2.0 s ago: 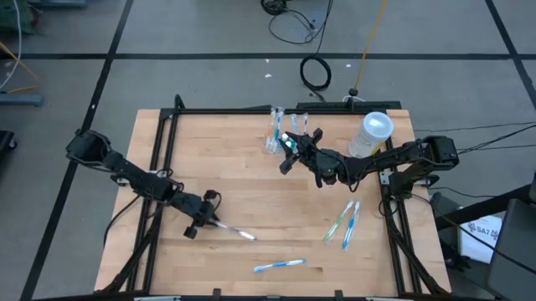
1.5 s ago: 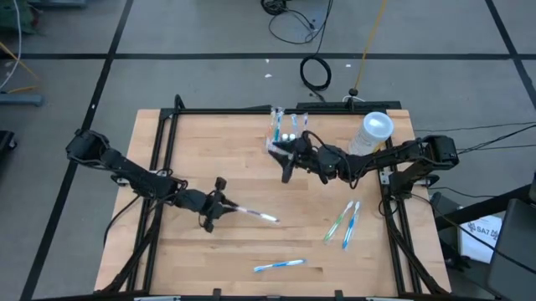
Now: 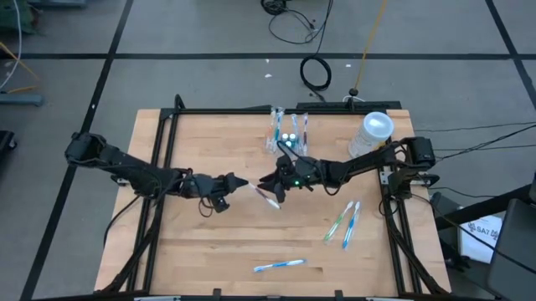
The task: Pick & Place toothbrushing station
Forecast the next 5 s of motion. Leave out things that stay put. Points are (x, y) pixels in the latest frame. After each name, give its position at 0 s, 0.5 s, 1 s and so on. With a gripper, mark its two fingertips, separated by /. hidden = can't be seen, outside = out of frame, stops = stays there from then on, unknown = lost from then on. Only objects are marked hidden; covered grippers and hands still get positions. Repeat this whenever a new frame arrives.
purple and white toothbrush: (260, 193) (263, 182) (263, 177) (263, 175) stops
robot's left gripper: (248, 183)/(247, 184) (253, 174)/(252, 174) (252, 170)/(251, 170) (252, 168)/(251, 170) (252, 167)/(251, 169) (253, 169)/(251, 177) (234, 156)/(237, 170) (240, 167)/(238, 180) (257, 164)/(254, 178) (260, 166)/(258, 177) (260, 170)/(259, 172)
robot's right gripper: (258, 186)/(260, 181) (258, 187)/(260, 182) (259, 179)/(260, 176) (259, 177)/(259, 176) (259, 177)/(259, 176) (259, 175)/(259, 174) (259, 174)/(260, 173) stops

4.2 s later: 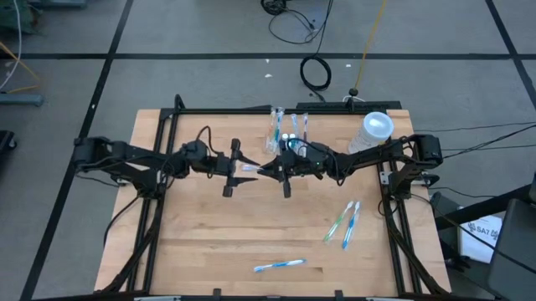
purple and white toothbrush: (265, 171) (264, 171) (263, 170) (261, 168) (259, 166) (260, 157) (262, 145) (265, 135) (265, 135) (266, 132) (266, 130)
robot's left gripper: (260, 166)/(258, 179) (260, 168)/(259, 175) (260, 170)/(260, 170) (260, 169)/(260, 170) (260, 166)/(260, 167) (264, 158)/(264, 159) (262, 128)/(262, 129) (265, 131)/(265, 132) (264, 129)/(265, 134) (253, 124)/(254, 133) (227, 126)/(228, 136)
robot's right gripper: (258, 171)/(258, 170) (258, 171)/(258, 170) (258, 173)/(258, 170) (264, 181)/(264, 175) (273, 187)/(274, 181) (280, 189)/(281, 184) (278, 188)/(280, 183) (275, 187)/(277, 181) (275, 186)/(277, 181) (275, 183)/(276, 177) (268, 166)/(269, 160)

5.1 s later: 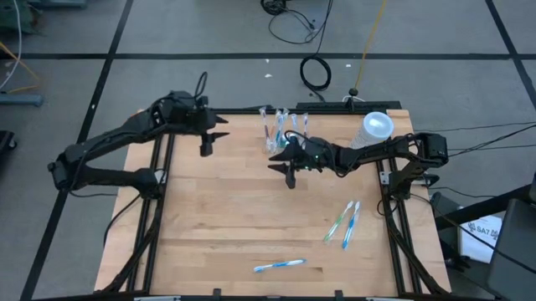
robot's left gripper: (227, 123)/(228, 134) (233, 115)/(236, 124) (236, 134)/(236, 144) (223, 139)/(222, 150) (222, 152)/(221, 161) (222, 151)/(222, 161) stops
robot's right gripper: (268, 166)/(269, 160) (275, 154)/(277, 148) (269, 172)/(271, 166) (270, 165)/(273, 159) (272, 157)/(275, 152) (273, 160)/(276, 156) (294, 171)/(297, 166) (312, 209)/(316, 207) (344, 214)/(350, 214) (344, 214)/(350, 215) (345, 213)/(345, 213)

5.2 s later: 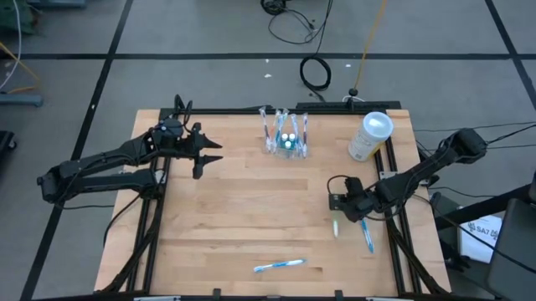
green and white toothbrush: (335, 215) (312, 168) (308, 137) (305, 133) (303, 135) stops
robot's left gripper: (222, 147)/(223, 157) (223, 146)/(224, 156) (223, 145)/(224, 155) (223, 146)/(224, 156) (223, 146)/(223, 156) (223, 147)/(223, 156) (222, 147)/(223, 157) (228, 163)/(228, 173) (227, 195)/(223, 204) (226, 199)/(223, 209) (228, 187)/(227, 198)
robot's right gripper: (336, 205)/(336, 205) (313, 163)/(313, 163) (310, 130)/(310, 130) (306, 129)/(306, 129) (304, 135)/(304, 135) (304, 140)/(306, 139) (300, 141)/(304, 138) (288, 169)/(291, 164) (286, 181)/(286, 175) (283, 210)/(281, 202) (281, 250)/(278, 238)

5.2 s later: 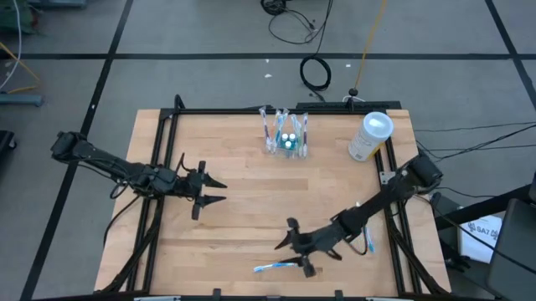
blue and white toothbrush: (280, 265) (280, 265) (280, 266) (263, 227) (256, 199) (260, 186) (261, 183) (262, 176) (260, 171) (260, 170) (262, 151)
robot's left gripper: (228, 187)/(227, 198) (228, 187)/(227, 198) (228, 187)/(227, 198) (228, 187)/(227, 198) (228, 186)/(227, 197) (232, 172)/(232, 184) (248, 177)/(248, 188) (256, 165)/(256, 177) (257, 166)/(257, 175) (258, 167)/(258, 168) (252, 141)/(253, 141)
robot's right gripper: (279, 262)/(275, 249) (288, 270)/(285, 259) (289, 264)/(288, 261) (273, 228)/(273, 227) (264, 195)/(264, 194) (267, 187)/(267, 186) (267, 186)/(267, 184) (266, 177)/(267, 175) (266, 173)/(266, 171) (266, 174)/(267, 170) (271, 166)/(274, 159)

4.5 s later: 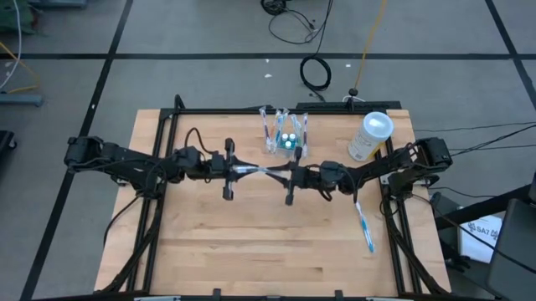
blue and white toothbrush: (260, 170) (262, 151) (265, 136) (271, 133) stops
robot's left gripper: (258, 167)/(258, 168) (252, 141)/(253, 141) (262, 128)/(263, 129) (273, 133)/(273, 134) (269, 132)/(271, 134) (262, 134)/(266, 139) (251, 132)/(254, 137) (236, 131)/(239, 137) (235, 150)/(237, 156) (234, 153)/(235, 159) (230, 149)/(231, 156)
robot's right gripper: (266, 174)/(267, 170) (271, 166)/(274, 159) (273, 153)/(276, 146) (274, 150)/(277, 144) (274, 149)/(278, 143) (274, 150)/(278, 143) (274, 150)/(278, 144) (271, 165)/(275, 159) (275, 175)/(278, 170) (283, 177)/(286, 172) (311, 197)/(315, 193)

